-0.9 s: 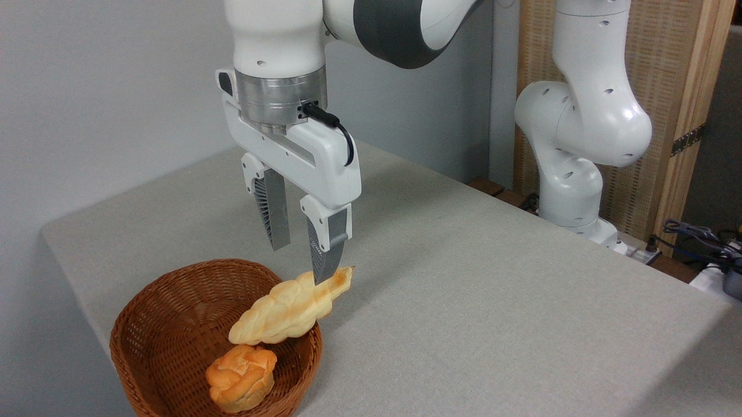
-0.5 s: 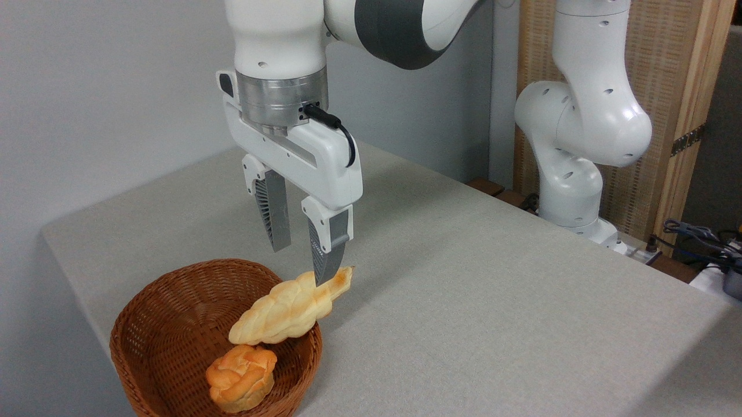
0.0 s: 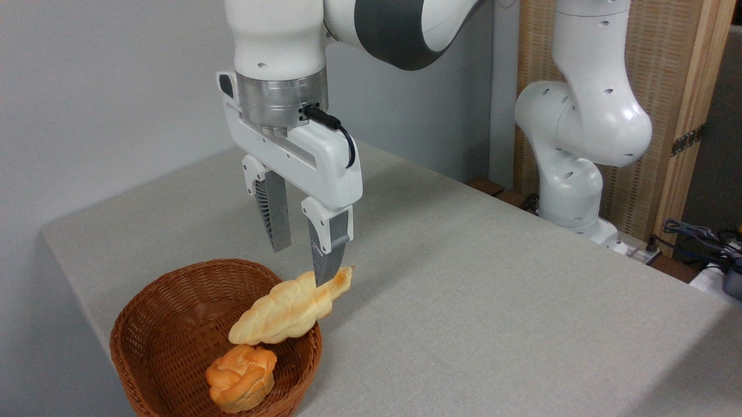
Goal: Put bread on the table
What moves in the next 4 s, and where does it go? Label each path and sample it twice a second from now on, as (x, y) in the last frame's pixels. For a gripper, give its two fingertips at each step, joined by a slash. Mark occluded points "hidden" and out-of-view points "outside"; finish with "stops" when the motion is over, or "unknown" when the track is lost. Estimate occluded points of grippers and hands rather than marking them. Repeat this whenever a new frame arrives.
long pale braided bread: (290, 307) (290, 307) (283, 299) (282, 298) (282, 298) (279, 283) (312, 251) (362, 255) (406, 285)
robot gripper: (279, 250)/(320, 286) (293, 286)/(328, 316) (289, 291)/(318, 318) (288, 290)/(315, 316) (290, 292)/(309, 310) (286, 276)/(300, 288) (317, 245)/(331, 255) (326, 236)/(345, 253) (304, 244)/(332, 272)

